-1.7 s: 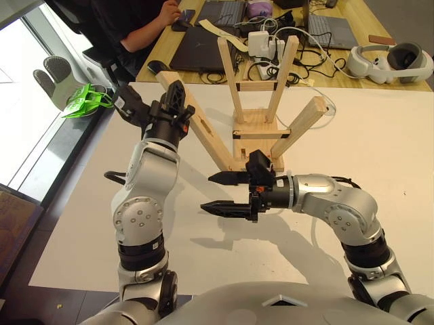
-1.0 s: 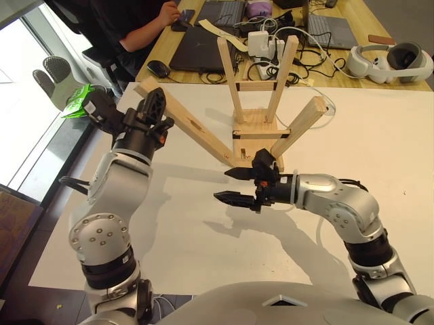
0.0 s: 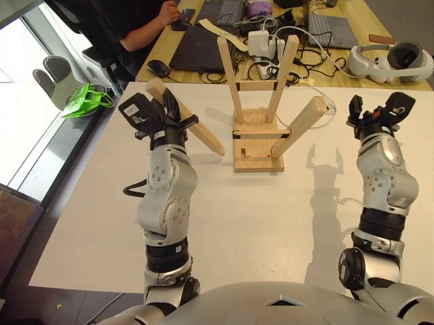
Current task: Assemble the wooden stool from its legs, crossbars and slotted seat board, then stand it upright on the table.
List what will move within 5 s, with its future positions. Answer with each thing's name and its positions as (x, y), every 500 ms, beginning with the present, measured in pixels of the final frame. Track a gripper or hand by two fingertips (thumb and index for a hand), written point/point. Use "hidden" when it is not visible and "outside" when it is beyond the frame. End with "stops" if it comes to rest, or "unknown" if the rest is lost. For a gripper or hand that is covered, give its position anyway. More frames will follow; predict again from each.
wooden stool leg: (186, 118) (192, 134) (188, 141) (180, 135) (185, 127) (191, 123) (205, 131) (202, 128) (208, 126) (214, 125) (217, 125)
left gripper: (155, 98)/(167, 88) (157, 118)/(168, 108) (149, 129)/(159, 118) (141, 122)/(149, 111) (146, 113)/(155, 101) (152, 108)/(161, 96) (169, 114)/(179, 104) (168, 111)/(179, 101) (180, 108)/(193, 99) (191, 107)/(204, 99) (196, 105)/(209, 99)
right gripper: (356, 95)/(387, 101) (325, 120)/(349, 119) (294, 141)/(314, 137) (280, 148)/(301, 147) (287, 143)/(307, 143) (289, 142)/(310, 142) (289, 142)/(310, 142) (288, 140)/(309, 140) (288, 140)/(309, 140) (290, 140)/(310, 140) (293, 137)/(313, 137)
human hand: (180, 14)/(178, 7) (175, 12)/(171, 9) (169, 17)/(165, 15) (173, 19)/(170, 16) (181, 12)/(179, 5) (182, 9)/(180, 3) (181, 10)/(178, 5) (180, 14)/(178, 8) stops

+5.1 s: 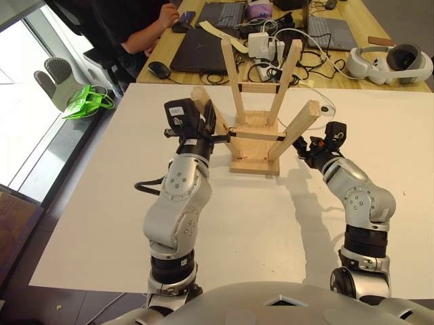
wooden stool leg: (217, 125) (220, 123) (223, 125) (229, 121) (229, 122) (229, 121) (228, 121) (227, 118) (226, 117) stops
left gripper: (197, 104)/(210, 100) (200, 101)/(214, 97) (205, 107)/(220, 104) (210, 103)/(225, 100) (210, 104)/(224, 102) (210, 102)/(225, 100) (210, 102)/(224, 100) (208, 101)/(223, 98) (201, 106)/(225, 104) (192, 96)/(216, 91) (164, 68)/(188, 50)
right gripper: (294, 136)/(313, 136) (294, 135)/(314, 136) (294, 135)/(315, 136) (348, 0)/(378, 0) (272, 96)/(283, 95) (258, 81)/(264, 79) (254, 110)/(261, 108) (248, 94)/(255, 93) (253, 84)/(260, 83) (251, 81)/(257, 80) (244, 68)/(252, 66)
human hand: (179, 16)/(177, 9) (178, 15)/(176, 9) (181, 19)/(178, 13) (181, 18)/(178, 12) (181, 18)/(178, 12) (182, 19)/(182, 14) (182, 18)/(180, 12) (178, 15)/(176, 9) (178, 14)/(176, 8) (186, 18)/(186, 9) (189, 15)/(193, 9)

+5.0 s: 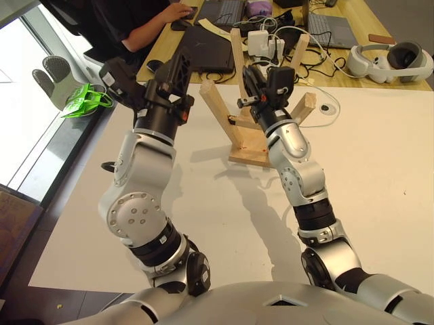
wooden stool leg: (223, 115) (224, 117) (226, 115) (226, 115) (226, 115) (225, 115) (223, 115) (222, 115) (222, 115) (220, 118) (216, 132)
wooden stool frame with slotted seat: (264, 108) (264, 111) (266, 108) (266, 107) (265, 107) (265, 107) (260, 105) (256, 104) (254, 103) (252, 105) (247, 114)
left gripper: (162, 66)/(186, 47) (147, 70)/(168, 49) (142, 70)/(164, 48) (162, 63)/(182, 43) (185, 56)/(203, 37) (206, 50)/(222, 32) (193, 55)/(208, 39) (180, 60)/(194, 47) (175, 86)/(189, 76) (182, 110)/(198, 107) (187, 114)/(203, 116)
right gripper: (244, 66)/(252, 65) (236, 104)/(242, 102) (241, 63)/(248, 61) (269, 71)/(275, 69) (299, 88)/(306, 87) (328, 103)/(335, 102) (326, 83)/(333, 82) (323, 63)/(332, 62) (361, 41)/(370, 39) (356, 68)/(364, 65) (303, 118)/(310, 113)

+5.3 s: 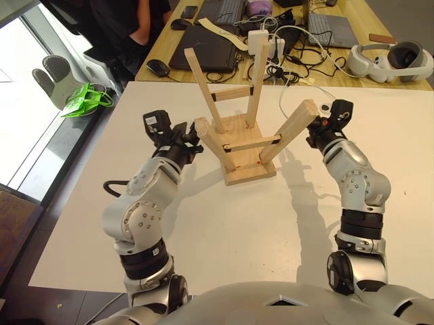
wooden stool leg: (216, 145) (218, 147) (221, 150) (224, 154) (227, 158) (227, 158) (226, 158) (226, 158) (239, 141) (258, 115) (259, 114)
wooden stool frame with slotted seat: (245, 122) (245, 123) (243, 125) (232, 127) (221, 129) (221, 129) (220, 129) (219, 129) (217, 120) (215, 107) (215, 107)
left gripper: (184, 123)/(201, 122) (207, 96)/(226, 99) (215, 77)/(236, 81) (169, 86)/(189, 82) (122, 94)/(141, 82) (97, 75)/(115, 62) (123, 121)/(141, 110) (112, 124)/(130, 114) (96, 120)/(114, 110) (97, 125)/(116, 115) (111, 123)/(130, 114)
right gripper: (309, 121)/(316, 116) (318, 109)/(325, 107) (313, 90)/(321, 90) (252, 45)/(260, 45) (190, 0)/(199, 0) (204, 49)/(209, 43) (158, 71)/(159, 62) (148, 126)/(147, 118) (179, 157)/(178, 150) (229, 113)/(231, 108) (245, 38)/(251, 34)

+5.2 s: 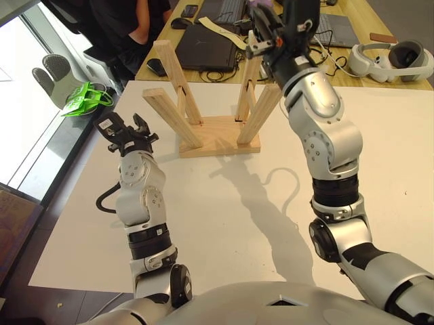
wooden stool leg: (259, 114) (260, 113) (254, 123) (247, 119) (245, 117) (244, 117) (242, 117) (249, 92) (304, 95) (309, 109) (302, 112)
wooden stool frame with slotted seat: (216, 107) (216, 106) (211, 110) (221, 102) (225, 98) (225, 98) (224, 98) (231, 89) (281, 99) (284, 108) (278, 110)
left gripper: (117, 122)/(136, 113) (125, 123)/(144, 114) (126, 123)/(144, 113) (125, 125)/(144, 116) (124, 130)/(144, 121) (135, 125)/(154, 117) (145, 119)/(165, 112) (147, 118)/(167, 111) (141, 119)/(161, 112) stops
right gripper: (252, 8)/(259, 5) (288, 0)/(297, 0) (260, 58)/(268, 55) (272, 29)/(281, 25) (274, 89)/(283, 79) (253, 141)/(264, 129) (235, 140)/(250, 131) (236, 114)/(252, 112) (273, 99)/(294, 96) (272, 114)/(292, 116) (256, 120)/(253, 106)

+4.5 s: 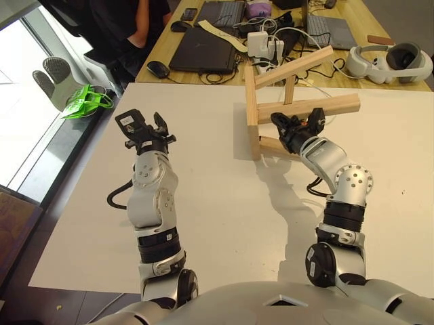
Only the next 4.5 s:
wooden stool leg: (309, 109) (302, 112) (302, 112) (303, 109) (309, 100) (313, 98) (316, 96) (321, 92) (323, 92) (296, 120)
wooden stool frame with slotted seat: (284, 108) (278, 110) (278, 110) (278, 109) (280, 105) (281, 104) (282, 103) (285, 99) (288, 87) (268, 83)
left gripper: (136, 120)/(156, 112) (138, 120)/(158, 112) (132, 124)/(151, 116) (129, 127)/(149, 118) (129, 127)/(149, 118) (130, 126)/(149, 117) (131, 126)/(150, 117) (132, 126)/(151, 116) (132, 123)/(151, 114) (130, 120)/(150, 111)
right gripper: (272, 114)/(292, 116) (256, 120)/(253, 106) (268, 114)/(276, 106) (308, 138)/(311, 118) (296, 106)/(300, 83) (292, 101)/(300, 89) (288, 97)/(300, 94) (288, 89)/(301, 96) (297, 76)/(306, 87) (287, 104)/(303, 103)

